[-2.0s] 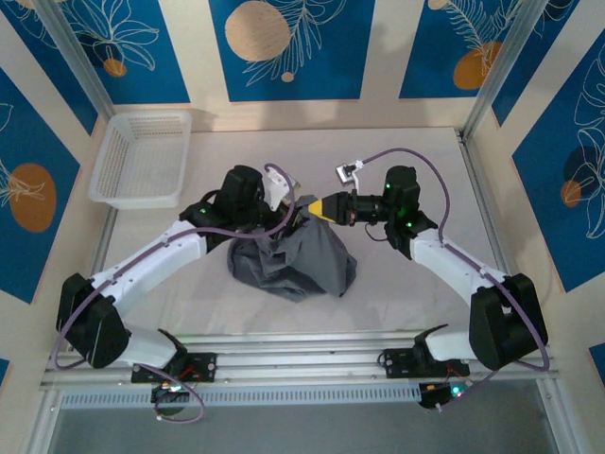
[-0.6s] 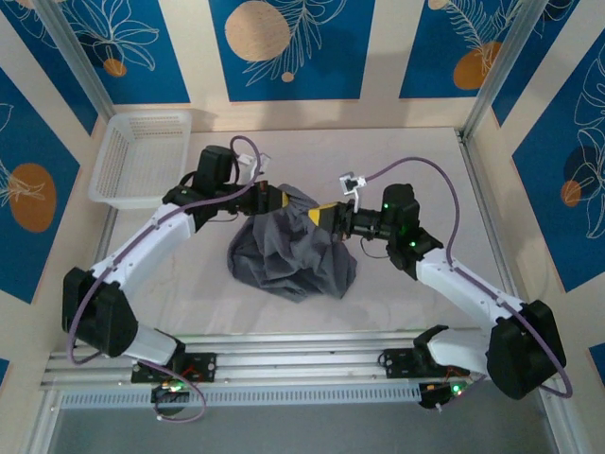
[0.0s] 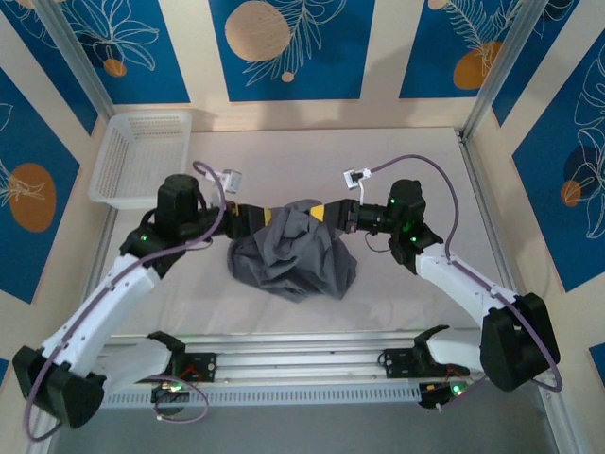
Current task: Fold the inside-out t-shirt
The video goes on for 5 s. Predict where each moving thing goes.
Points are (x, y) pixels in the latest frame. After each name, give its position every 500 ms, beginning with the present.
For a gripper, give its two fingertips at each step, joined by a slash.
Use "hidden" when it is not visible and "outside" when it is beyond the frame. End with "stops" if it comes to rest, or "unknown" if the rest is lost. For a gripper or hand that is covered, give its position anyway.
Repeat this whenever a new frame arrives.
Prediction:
robot's left gripper: (261, 212)/(271, 214) (302, 223)/(313, 225) (303, 218)/(303, 219) (289, 197)/(289, 197) (288, 206)/(288, 206) (266, 197)/(275, 195) (272, 231)/(276, 232) (288, 225)/(297, 227) (277, 194)/(277, 194) (285, 204)/(285, 204) (290, 211)/(290, 211)
robot's right gripper: (312, 210)/(312, 210) (312, 213)/(312, 213) (318, 211)/(318, 211) (342, 222)/(350, 224) (302, 221)/(306, 217) (297, 217)/(297, 217) (305, 214)/(305, 214) (306, 216)/(306, 216) (326, 222)/(328, 222) (315, 231)/(321, 225) (287, 218)/(298, 205)

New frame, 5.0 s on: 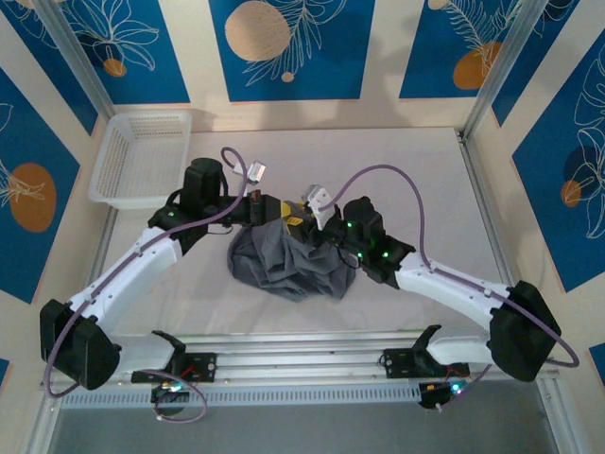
robot's left gripper: (290, 211)/(290, 211) (284, 214)/(284, 214) (267, 225)/(278, 227) (276, 232)/(287, 231) (287, 235)/(287, 235) (289, 232)/(289, 232) (296, 231)/(296, 231) (275, 230)/(275, 230) (248, 242)/(254, 242) (215, 246)/(230, 244) (252, 243)/(273, 242)
robot's right gripper: (287, 218)/(298, 205) (298, 211)/(298, 211) (296, 222)/(296, 222) (307, 211)/(307, 211) (310, 209)/(311, 209) (344, 231)/(350, 233) (322, 239)/(340, 232) (336, 223)/(336, 223) (324, 210)/(324, 210) (250, 222)/(259, 219) (336, 215)/(354, 219)

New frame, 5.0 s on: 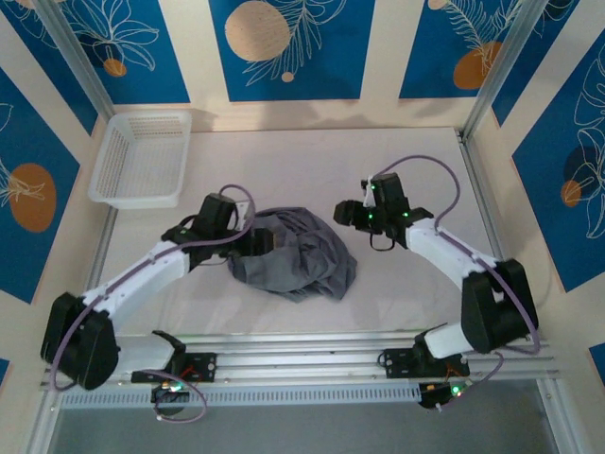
gray t-shirt: (290, 254) (291, 253) (282, 264) (274, 275) (265, 286) (268, 270) (271, 262) (272, 265) (274, 267) (275, 266) (278, 262)
robot's left gripper: (251, 244)/(272, 243) (275, 251)/(275, 251) (201, 230)/(207, 228) (216, 228)/(235, 223) (263, 245)/(274, 245) (249, 207)/(249, 207) (257, 218)/(257, 218) (253, 202)/(255, 201) (239, 221)/(254, 218) (265, 239)/(285, 238) (295, 219)/(295, 219)
robot's right gripper: (337, 213)/(354, 218) (320, 228)/(321, 228) (285, 227)/(285, 227) (303, 226)/(314, 225) (299, 247)/(308, 249) (345, 226)/(345, 226) (291, 241)/(307, 222) (282, 229)/(283, 229) (295, 216)/(295, 216) (293, 217)/(293, 217) (328, 218)/(332, 220)

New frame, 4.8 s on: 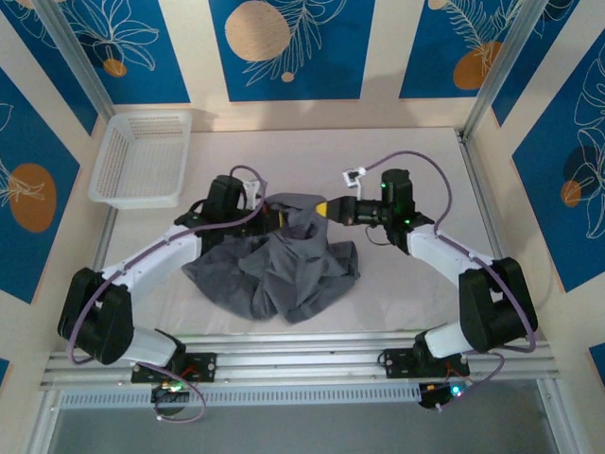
robot's left gripper: (281, 221)/(281, 221) (292, 224)/(292, 224) (293, 227)/(293, 227) (278, 228)/(279, 229) (248, 228)/(263, 234) (294, 238)/(305, 243) (300, 220)/(300, 220) (306, 225)/(306, 225) (306, 225)/(306, 225) (278, 215)/(281, 215) (269, 224)/(279, 228)
robot's right gripper: (317, 209)/(317, 209) (336, 220)/(344, 222) (304, 233)/(317, 222) (311, 214)/(311, 214) (313, 214)/(313, 214) (314, 215)/(314, 215) (326, 218)/(326, 219) (332, 229)/(338, 227) (311, 233)/(322, 223) (318, 228)/(319, 228) (319, 215)/(319, 215)

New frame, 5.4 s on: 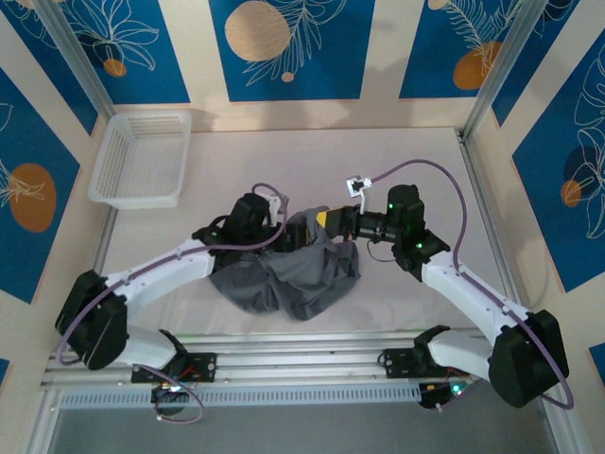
robot's left gripper: (289, 235)/(305, 235) (298, 205)/(298, 205) (299, 206)/(299, 206) (293, 206)/(293, 206) (270, 203)/(277, 203) (301, 228)/(319, 230) (314, 218)/(314, 218) (313, 225)/(313, 225) (313, 226)/(314, 226) (291, 213)/(296, 214) (292, 221)/(306, 236)
robot's right gripper: (318, 215)/(318, 215) (343, 212)/(343, 212) (328, 221)/(342, 211) (310, 214)/(310, 214) (311, 207)/(311, 207) (311, 201)/(311, 201) (338, 204)/(338, 206) (348, 215)/(352, 216) (328, 231)/(333, 225) (332, 220)/(332, 220) (328, 223)/(328, 223)

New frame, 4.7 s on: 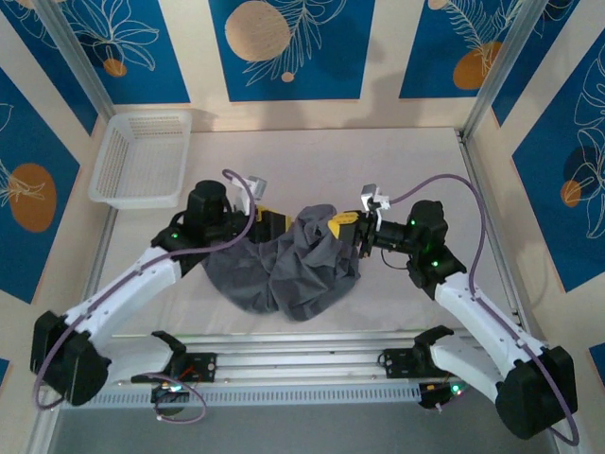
robot's left gripper: (279, 215)/(290, 219) (300, 226)/(314, 241) (297, 212)/(297, 212) (304, 193)/(304, 193) (300, 199)/(300, 199) (297, 200)/(297, 200) (275, 200)/(284, 202) (284, 229)/(286, 228) (310, 232)/(318, 228) (292, 222)/(299, 217) (283, 210)/(283, 210)
robot's right gripper: (330, 221)/(330, 221) (328, 223)/(328, 223) (334, 224)/(334, 224) (310, 233)/(318, 223) (317, 205)/(319, 204) (306, 220)/(308, 219) (311, 213)/(311, 213) (324, 203)/(324, 203) (320, 202)/(320, 202) (318, 205)/(318, 205) (350, 209)/(351, 209)

